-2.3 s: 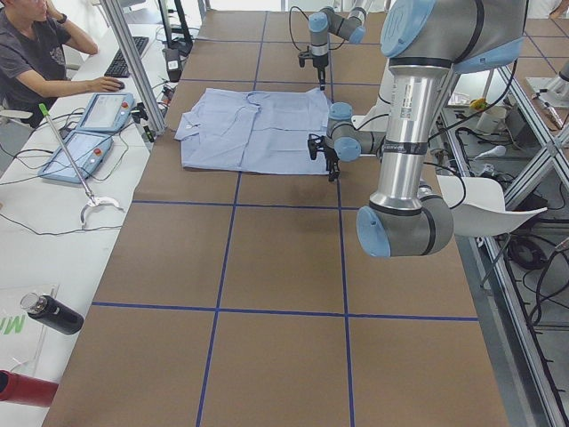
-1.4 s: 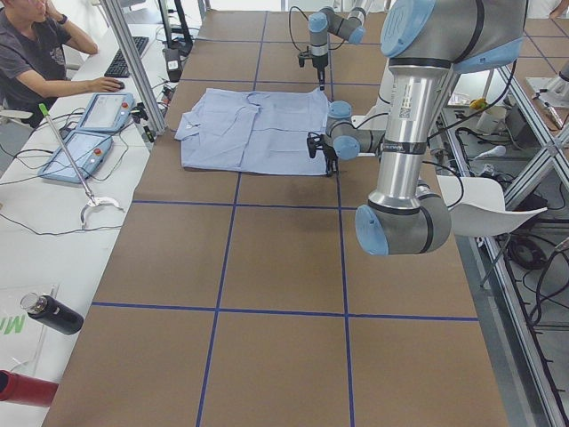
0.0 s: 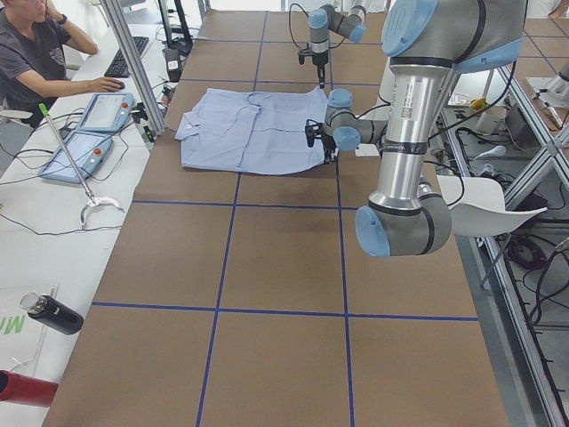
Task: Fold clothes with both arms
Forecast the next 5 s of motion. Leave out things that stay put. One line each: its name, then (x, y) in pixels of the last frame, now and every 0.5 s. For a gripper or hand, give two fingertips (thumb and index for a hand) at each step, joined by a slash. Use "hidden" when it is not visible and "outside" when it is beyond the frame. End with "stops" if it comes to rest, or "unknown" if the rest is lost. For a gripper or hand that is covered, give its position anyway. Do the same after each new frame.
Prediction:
light blue shirt: (254, 131) (265, 128) (275, 126) (270, 129) (266, 131) (260, 134) (253, 134) (247, 134) stops
hand on the left: (114, 82)/(124, 84) (110, 79)/(118, 82) (106, 77)/(113, 81) (106, 77)/(112, 81) (106, 77)/(112, 82) (106, 77)/(112, 82) (108, 78)/(115, 81) stops
robot's left gripper: (326, 164)/(326, 163) (332, 153)/(332, 153) (353, 147)/(353, 146) (350, 144)/(350, 143) (311, 142)/(311, 142) (288, 142)/(289, 142) (256, 145)/(256, 144) (228, 150)/(228, 149) (221, 157)/(221, 157) (218, 162)/(218, 161) (215, 164)/(215, 164)
robot's right gripper: (322, 89)/(322, 88) (330, 82)/(330, 82) (342, 73)/(342, 73) (336, 76)/(336, 76) (308, 82)/(308, 82) (290, 80)/(290, 80) (260, 78)/(260, 78) (240, 74)/(240, 74) (235, 75)/(235, 75) (234, 75)/(234, 75) (229, 78)/(230, 78)

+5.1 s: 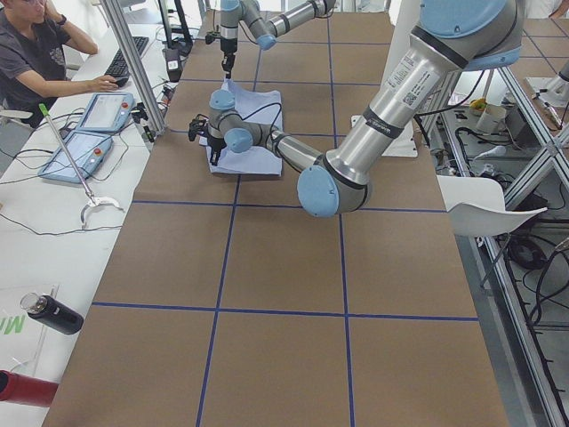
robot's left gripper: (215, 164)/(215, 164) (213, 167)/(215, 158) (211, 170)/(216, 153) (212, 167)/(216, 150) stops
robot's right gripper: (229, 79)/(229, 79) (228, 82)/(231, 79) (231, 85)/(236, 77) (251, 89)/(255, 83) (266, 94)/(269, 87) (270, 96)/(272, 89) (272, 96)/(274, 90) stops

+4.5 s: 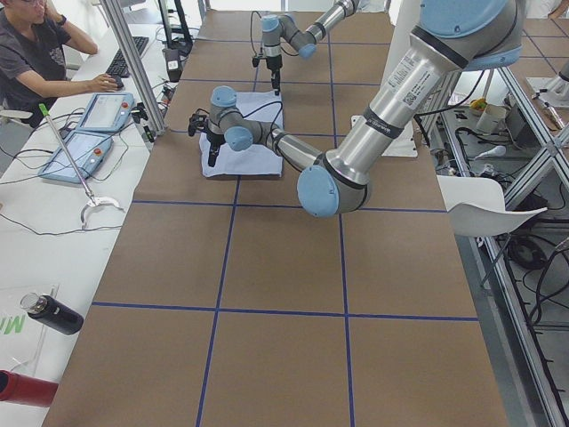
light blue shirt: (242, 133) (242, 133) (242, 133) (250, 127) (261, 119) (274, 113) (291, 109) (308, 106) (320, 103) stops
robot's left gripper: (212, 166)/(216, 149) (212, 164)/(216, 147) (212, 165)/(217, 148) (212, 165)/(216, 148) (212, 163)/(216, 146) (213, 162)/(217, 145) (214, 159)/(218, 141) (215, 159)/(219, 141) (225, 154)/(230, 136) (263, 147)/(265, 129) (301, 142)/(300, 124)
robot's right gripper: (278, 96)/(279, 92) (276, 96)/(277, 92) (274, 96)/(275, 93) (276, 92)/(276, 92) (293, 78)/(293, 78) (317, 72)/(317, 72) (350, 72)/(350, 72) (372, 73)/(372, 73) (358, 76)/(357, 72) (310, 68)/(313, 65) (289, 60)/(293, 58)

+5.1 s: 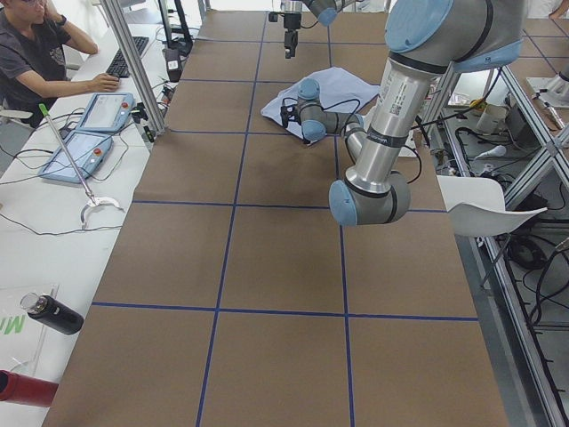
light blue shirt: (319, 104) (319, 104) (319, 104) (318, 105) (317, 105) (307, 110) (295, 116) (286, 118) (277, 119) (269, 121) (266, 122)
robot's left gripper: (306, 143)/(304, 125) (314, 145)/(312, 130) (313, 146)/(311, 132) (311, 145)/(310, 134) (306, 139)/(306, 138) (281, 143)/(281, 143) (253, 147)/(253, 146) (230, 135)/(230, 135) (216, 129)/(216, 129) (210, 127)/(210, 127) (208, 128)/(210, 114)
robot's right gripper: (288, 59)/(292, 58) (287, 59)/(291, 57) (287, 59)/(291, 58) (286, 60)/(291, 58) (286, 60)/(290, 58) (285, 60)/(290, 58) (284, 60)/(289, 58) (283, 60)/(288, 58) (282, 60)/(286, 58) (280, 60)/(285, 58) (274, 72)/(277, 68)

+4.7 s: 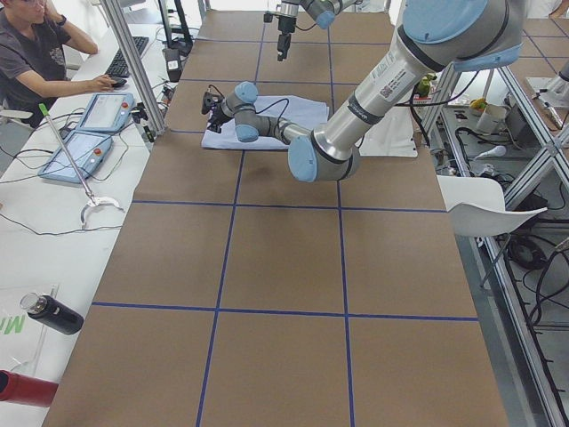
robot's left gripper: (210, 128)/(210, 124) (210, 127)/(213, 108) (218, 124)/(222, 104) (224, 127)/(227, 107) (224, 127)/(228, 107) (224, 127)/(228, 107) (225, 128)/(229, 108) (249, 135)/(250, 114) (291, 138)/(286, 118) (318, 141)/(311, 123) (323, 147)/(316, 131)
robot's right gripper: (280, 62)/(284, 60) (269, 80)/(271, 75) (267, 94)/(268, 86) (276, 104)/(277, 96) (277, 104)/(278, 95) (275, 98)/(276, 88) (277, 92)/(278, 82) (286, 88)/(286, 78) (297, 84)/(297, 76) (301, 83)/(301, 75) (302, 83)/(302, 75)

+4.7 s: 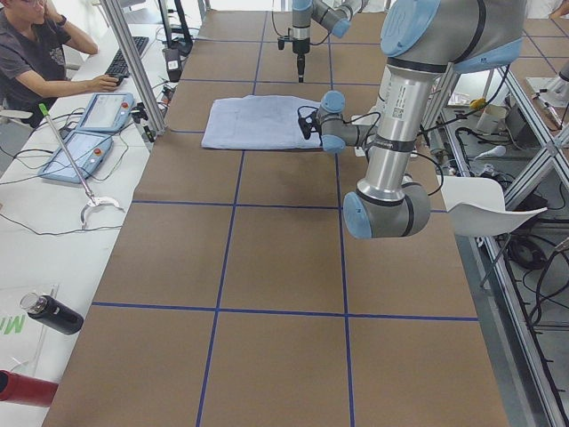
robot's left gripper: (321, 144)/(314, 127) (323, 148)/(316, 132) (323, 148)/(317, 135) (322, 148)/(318, 137) (322, 145)/(320, 141) stops
robot's right gripper: (301, 83)/(301, 75) (302, 83)/(302, 76) (302, 83)/(302, 75) (301, 83)/(301, 75) (301, 83)/(301, 75) (304, 87)/(305, 79) (313, 100)/(316, 91) (313, 109)/(320, 100) (312, 110)/(321, 101) (318, 112)/(326, 101) (320, 113)/(329, 102)

